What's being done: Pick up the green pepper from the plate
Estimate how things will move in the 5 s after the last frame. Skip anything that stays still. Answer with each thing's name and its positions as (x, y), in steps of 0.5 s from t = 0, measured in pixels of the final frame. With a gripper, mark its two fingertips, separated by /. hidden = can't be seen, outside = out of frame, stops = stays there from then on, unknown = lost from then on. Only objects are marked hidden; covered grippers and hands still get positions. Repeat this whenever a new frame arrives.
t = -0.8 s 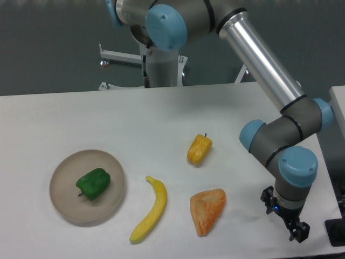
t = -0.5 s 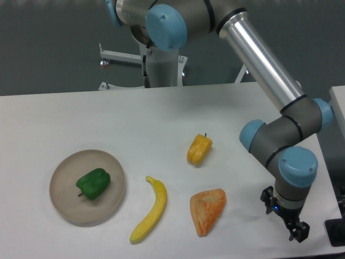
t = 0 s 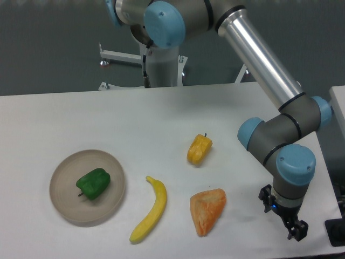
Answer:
gripper: (292, 237)/(269, 212) (284, 237)/(261, 212) (243, 227)/(217, 205) (188, 190)/(162, 171) (138, 180)/(114, 162) (118, 180)/(95, 162) (111, 183)/(88, 167) (106, 183)/(84, 166) (106, 184)/(84, 168) (105, 185)/(82, 169) (105, 186)/(81, 171)

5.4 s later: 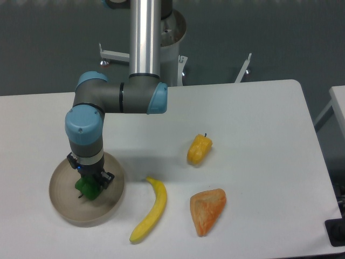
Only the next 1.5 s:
green bell pepper: (92, 185) (95, 185) (126, 181) (159, 177)
gripper: (101, 186)/(84, 175) (97, 185)/(88, 179) (124, 182)/(114, 176) (203, 172)/(192, 166)

